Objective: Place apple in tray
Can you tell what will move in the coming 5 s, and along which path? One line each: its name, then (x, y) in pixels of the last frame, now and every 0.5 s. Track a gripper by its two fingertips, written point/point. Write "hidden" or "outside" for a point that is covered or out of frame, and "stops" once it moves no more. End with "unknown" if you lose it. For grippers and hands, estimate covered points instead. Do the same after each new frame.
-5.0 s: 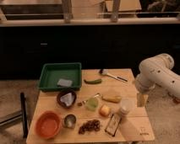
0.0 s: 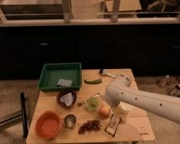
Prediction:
red-yellow apple: (105, 111) (105, 111) (105, 111) (105, 111) (105, 111) (104, 111) (104, 112) (104, 112) (104, 111) (105, 108) (106, 104)
robot's right gripper: (114, 112)/(101, 96) (114, 112)/(100, 97) (114, 113)/(99, 98) (112, 114)/(99, 98) (111, 115)/(100, 98) (109, 116)/(100, 98) (107, 115)/(101, 100) (104, 109)/(103, 106) (104, 107)/(103, 106) (104, 105)/(103, 104) (105, 102)/(104, 100)

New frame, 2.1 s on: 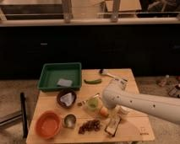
red-yellow apple: (105, 111) (104, 111) (104, 112) (104, 112) (104, 110) (105, 107) (106, 104) (106, 103) (106, 102) (106, 100) (107, 99)
robot's right gripper: (111, 115)/(100, 98) (109, 116)/(100, 98) (106, 114)/(101, 101) (104, 108)/(103, 106) (103, 107)/(103, 106) (104, 104)/(104, 103) (105, 101)/(104, 100) (110, 105)/(104, 96) (110, 104)/(102, 95) (113, 103)/(106, 94) (112, 100)/(107, 93)

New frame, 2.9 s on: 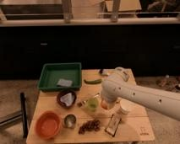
red-yellow apple: (106, 104) (106, 103) (106, 102) (106, 101) (106, 99) (107, 98) (107, 97) (107, 96) (107, 95) (107, 93) (107, 92)
robot's right gripper: (105, 102)/(104, 100) (108, 104)/(102, 97) (111, 105)/(103, 95) (112, 102)/(106, 95) (112, 100)/(106, 93) (113, 99)/(106, 92) (111, 97)/(107, 92) (112, 96)/(106, 90) (110, 93)/(105, 89) (112, 95)/(103, 88) (114, 97)/(101, 87)

